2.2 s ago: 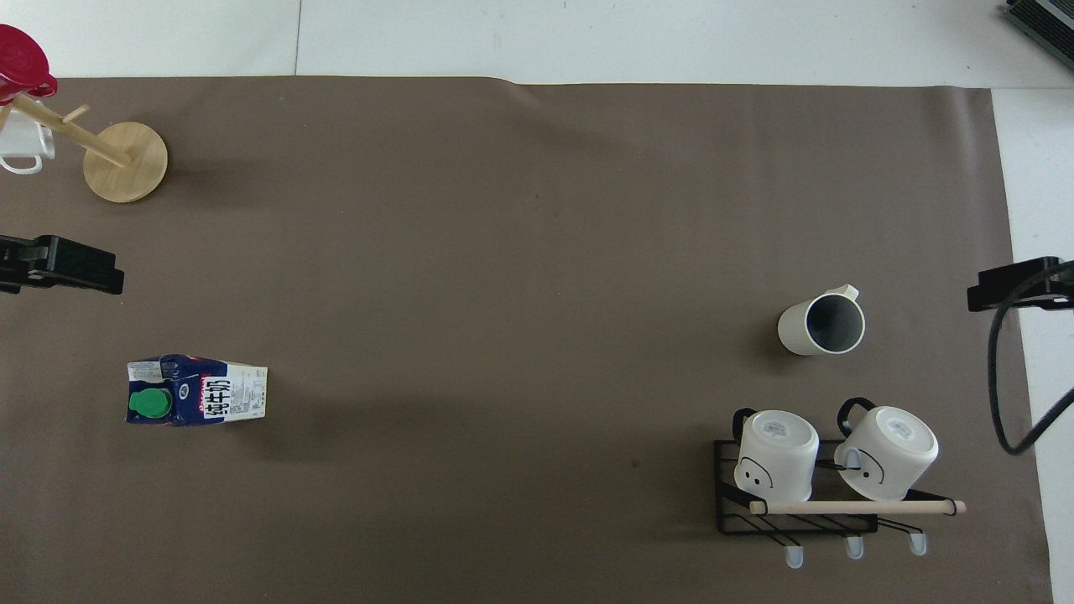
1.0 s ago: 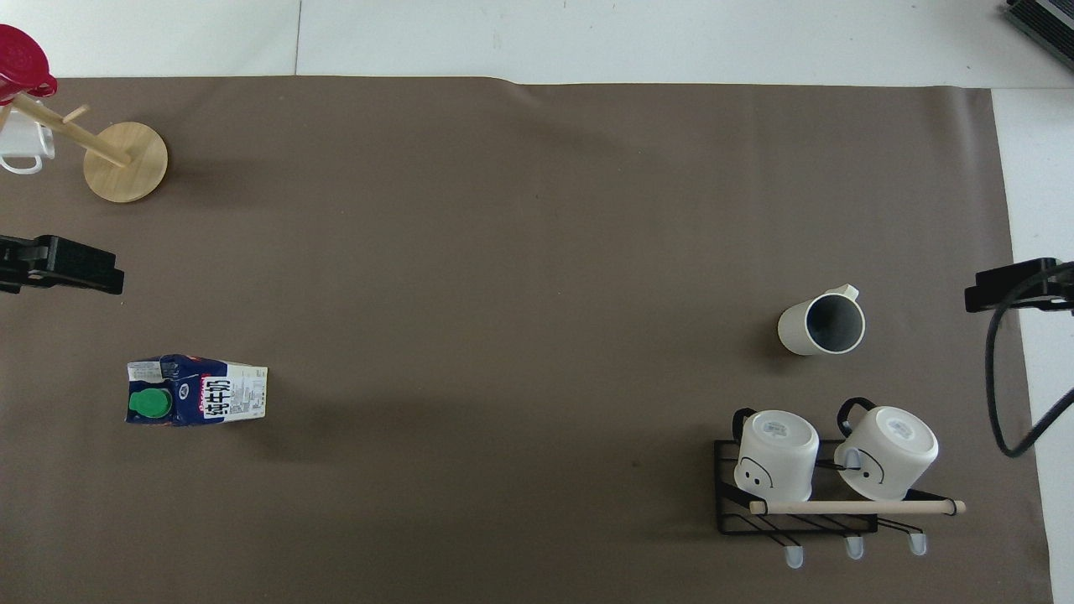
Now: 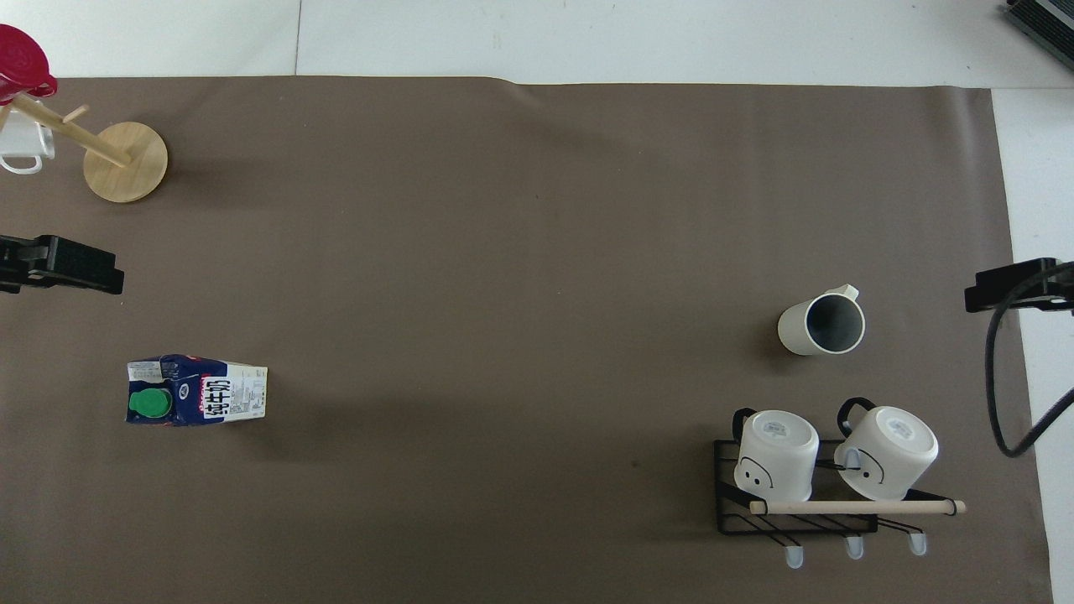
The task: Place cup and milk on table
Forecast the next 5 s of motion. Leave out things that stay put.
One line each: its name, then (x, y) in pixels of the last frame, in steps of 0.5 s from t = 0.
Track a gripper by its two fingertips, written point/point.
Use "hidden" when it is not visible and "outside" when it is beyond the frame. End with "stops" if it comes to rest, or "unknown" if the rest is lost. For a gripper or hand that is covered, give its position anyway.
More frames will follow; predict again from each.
white cup with dark interior: (822, 324) (822, 324) (822, 324) (822, 324) (822, 324) (822, 324) (822, 324) (822, 324) (823, 322) (818, 297) (782, 277)
robot's right gripper: (1072, 302)/(975, 299) (1072, 302)/(975, 299) (1064, 301)/(966, 299) (1001, 285)/(910, 287) (910, 283)/(833, 284) (842, 302)/(776, 300) (829, 318)/(767, 316) (830, 322)/(771, 319) (802, 320)/(794, 319) (787, 277)/(784, 277) (755, 260)/(752, 259)

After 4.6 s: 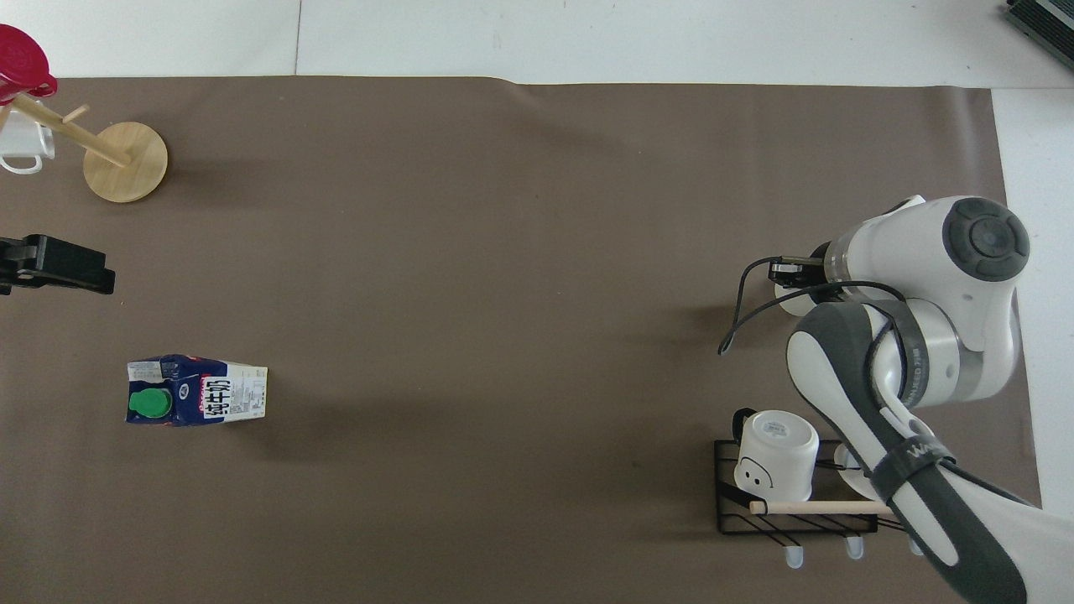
white cup with dark interior: (816, 289) (772, 274) (720, 285) hidden hidden hidden hidden (586, 346) stops
robot's left gripper: (101, 281)/(4, 282) (101, 281)/(3, 282) (101, 281)/(3, 282) (101, 281)/(4, 282) (88, 281)/outside (76, 291)/outside (144, 356)/(54, 358) (171, 384)/(88, 383) (178, 401)/(99, 393) (192, 400)/(116, 391) (200, 402)/(127, 393)
robot's right gripper: (788, 272)/(785, 271) (729, 267)/(726, 267) (606, 301)/(603, 300) (550, 331)/(547, 330) (556, 338)/(554, 337) (565, 343)/(552, 340) (589, 335)/(530, 321) (661, 310)/(590, 294) (786, 301)/(709, 291) (923, 290)/(844, 279) (1009, 273)/(923, 260)

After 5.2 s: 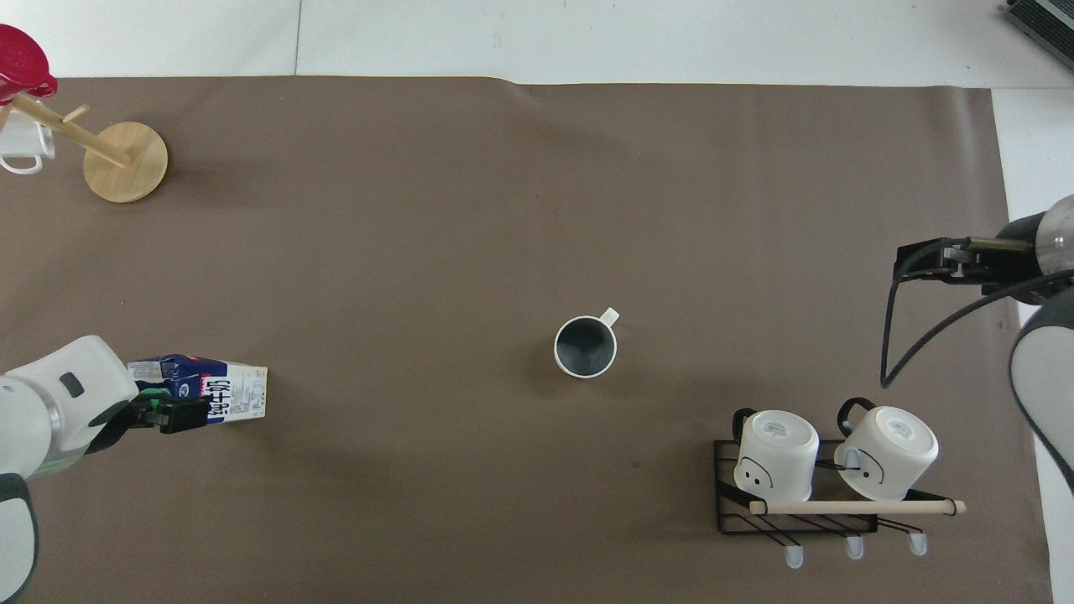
blue milk carton with green cap: (198, 391) (201, 391) (203, 390) (215, 366) (381, 350) (441, 345) (468, 339) (476, 338) (486, 340) stops
robot's left gripper: (199, 401)/(130, 393) (186, 397)/(154, 394) (176, 383)/(143, 379) (273, 363)/(238, 363) (387, 350)/(352, 354) (459, 343)/(427, 348) (480, 332)/(449, 336) (496, 342)/(465, 345) (503, 341)/(454, 346) (507, 340)/(433, 348) (407, 307)/(322, 308)
robot's right gripper: (1038, 267)/(946, 254) outside/(977, 285) outside/(986, 307) outside/(987, 310) outside/(987, 312) outside/(986, 312) outside/(982, 312) outside/(994, 311) outside/(991, 307) stops

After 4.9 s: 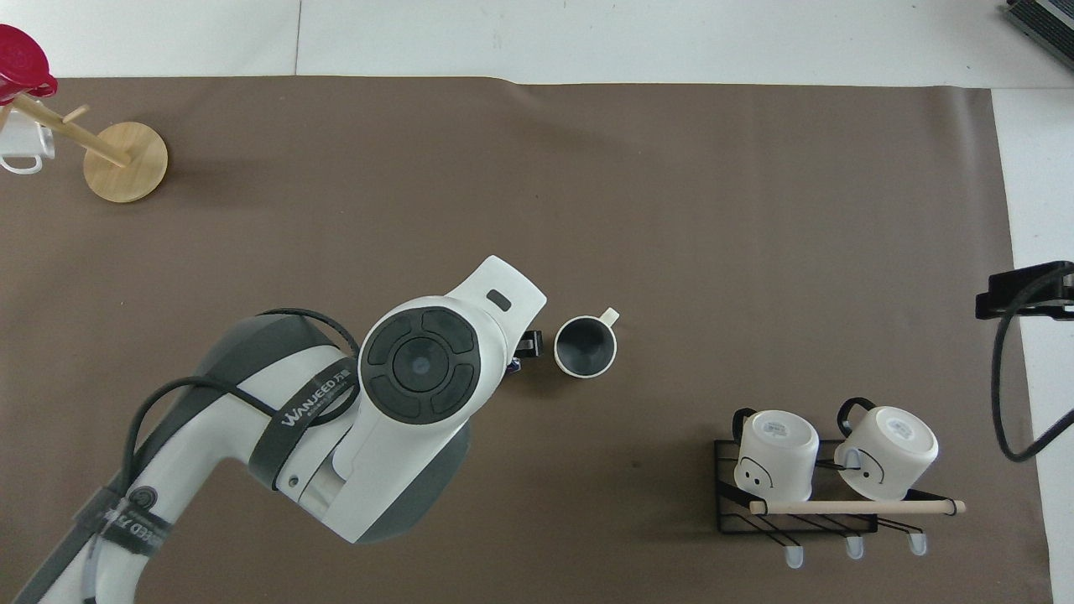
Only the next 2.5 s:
robot's left gripper: (444, 319)/(361, 323) (288, 275)/(197, 274) (174, 276)/(75, 278) (128, 284)/(28, 283) (142, 285)/(45, 284) (141, 285)/(43, 284)

